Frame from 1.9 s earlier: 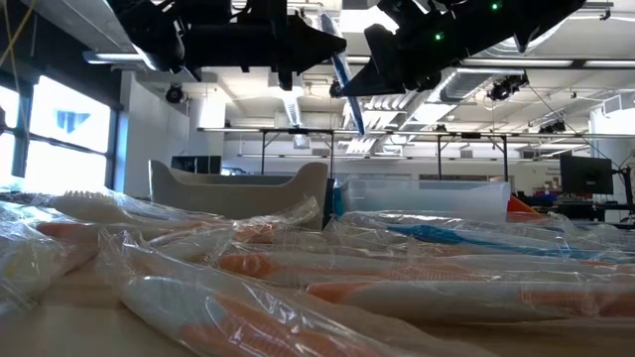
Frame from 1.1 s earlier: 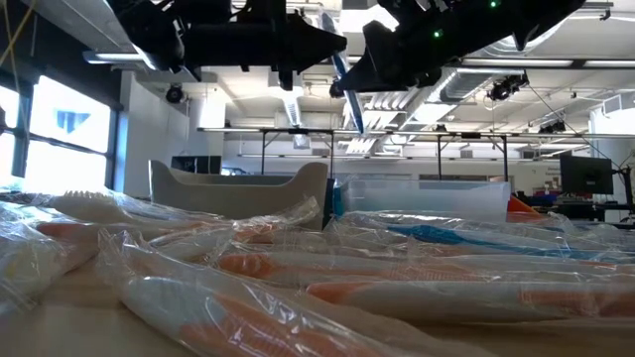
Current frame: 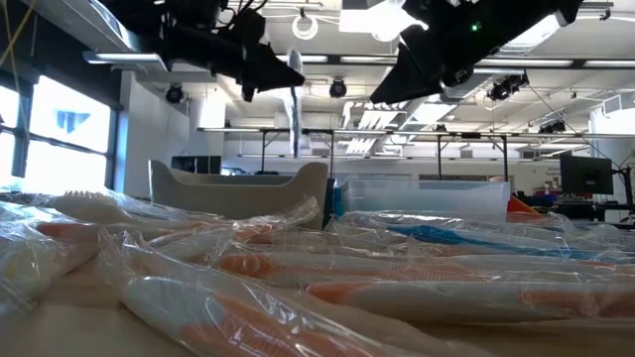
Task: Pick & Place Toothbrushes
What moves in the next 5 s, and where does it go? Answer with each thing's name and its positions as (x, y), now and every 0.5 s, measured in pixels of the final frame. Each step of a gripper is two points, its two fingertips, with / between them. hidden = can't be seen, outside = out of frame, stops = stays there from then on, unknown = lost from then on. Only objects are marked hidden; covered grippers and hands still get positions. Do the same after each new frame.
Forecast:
wrapped blue toothbrush: (296, 103) (277, 107) (266, 132) (267, 158) (267, 173) hidden hidden hidden hidden hidden hidden
robot's left gripper: (302, 81)/(303, 81) (282, 95)/(283, 94) (284, 116)/(284, 116) (283, 155)/(284, 154) (282, 166)/(284, 164) (283, 166)/(288, 160) (290, 160)/(295, 155) (299, 151)/(301, 150) (306, 130)/(306, 130) (283, 87)/(283, 87) (242, 49)/(242, 49)

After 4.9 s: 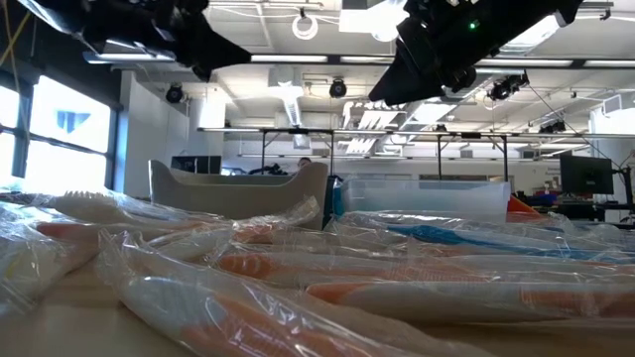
robot's left gripper: (250, 55)/(250, 55) (213, 20)/(213, 19) (194, 7)/(194, 7) (193, 9)/(193, 9) (191, 28)/(191, 27) (190, 30)/(190, 30) (190, 32)/(190, 31) (190, 31)/(190, 31) (190, 34)/(189, 34) stops
robot's right gripper: (372, 98)/(387, 102) (371, 98)/(386, 102) (370, 98)/(385, 103) (369, 97)/(383, 104) (369, 98)/(382, 102) (372, 98)/(381, 98) (376, 103)/(388, 101) (375, 99)/(388, 93) (384, 74)/(391, 82) (418, 44)/(418, 71) (445, 74)/(447, 92)

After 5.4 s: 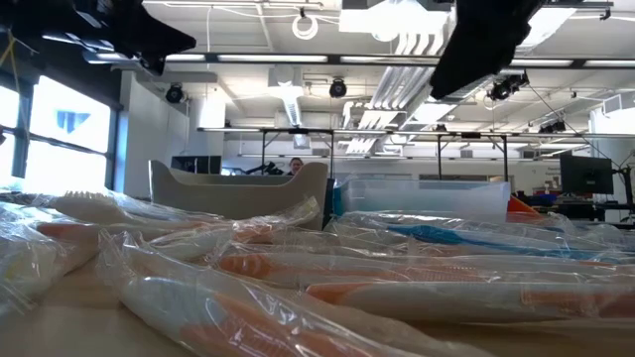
robot's left gripper: (197, 44)/(197, 44) (202, 64)/(202, 64) (201, 66)/(201, 66) (196, 78)/(196, 78) (197, 78)/(197, 78) (199, 71)/(199, 71) (199, 72)/(199, 72) (198, 76)/(198, 76) (195, 83)/(195, 83) (194, 86)/(194, 85) (191, 91)/(191, 90)
robot's right gripper: (432, 90)/(434, 98) (395, 120)/(397, 121) (386, 120)/(388, 120) (382, 118)/(383, 118) (365, 101)/(365, 102) (377, 72)/(377, 74) (409, 90)/(409, 92) (474, 113)/(473, 115) (493, 145)/(493, 147) (491, 181)/(489, 186) (490, 223)/(487, 220)

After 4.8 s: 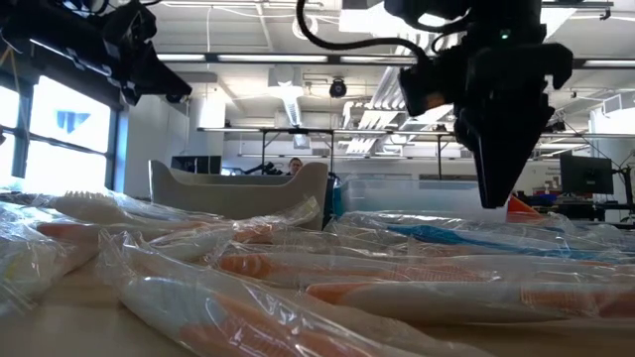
wrapped blue toothbrush: (454, 222) (454, 222) (460, 221) (458, 210) (444, 162) (416, 66) (386, 14) (354, 8) (328, 4) stops
robot's left gripper: (191, 90)/(191, 90) (191, 91)/(191, 91) (191, 91)/(191, 91) (191, 91)/(191, 91) (191, 90)/(191, 90) (196, 79)/(196, 79) (202, 61)/(202, 61) (206, 52)/(206, 52) (240, 25)/(240, 25) outside outside
robot's right gripper: (494, 209)/(491, 209) (485, 223)/(483, 220) (511, 247)/(509, 243) (508, 245)/(508, 244) (487, 190)/(486, 191) (434, 82)/(435, 83) (382, 20)/(384, 21) (358, 13)/(360, 14) (321, 12)/(323, 14) (319, 14)/(321, 16) (321, 22)/(322, 24)

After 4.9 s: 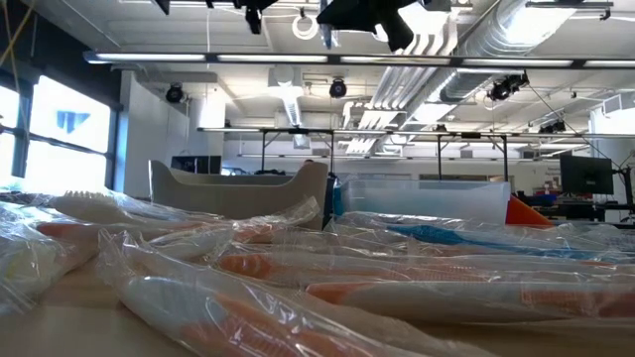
wrapped blue toothbrush: (327, 3) (327, 4) (327, 4) (322, 8) (317, 13) (316, 13) (315, 13) (314, 13) (300, 37) (286, 61) (274, 112)
robot's left gripper: outside outside outside outside outside (320, 1)/outside outside outside outside (298, 45)/(298, 44) (292, 98)/(292, 98)
robot's right gripper: (321, 22)/(322, 24) (322, 25)/(323, 27) (323, 26)/(324, 28) (323, 28)/(324, 30) (312, 36)/(313, 38) (311, 37)/(312, 39) (311, 37)/(312, 39) (305, 29)/(309, 37) outside/(332, 23) outside/(374, 4) outside/(371, 15)

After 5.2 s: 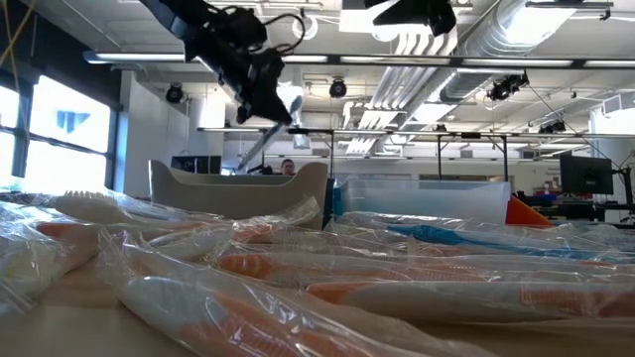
wrapped blue toothbrush: (270, 136) (273, 166) hidden hidden hidden hidden hidden hidden hidden hidden hidden
robot's left gripper: (290, 125)/(290, 125) (292, 161)/(292, 160) (292, 186)/(292, 186) (292, 188)/(297, 185) (297, 167)/(299, 164) (312, 149)/(312, 149) (310, 94)/(310, 94) (273, 78)/(273, 78) (236, 45)/(236, 45) (227, 29)/(227, 29) (227, 29)/(227, 29)
robot's right gripper: (367, 4)/(374, 21) (368, 6)/(375, 23) (368, 6)/(375, 23) (368, 6)/(375, 22) (368, 6)/(375, 22) (368, 6)/(375, 22) (369, 8)/(375, 20) (387, 18)/(390, 24) (402, 1)/(404, 6) outside (468, 70)/(473, 74)

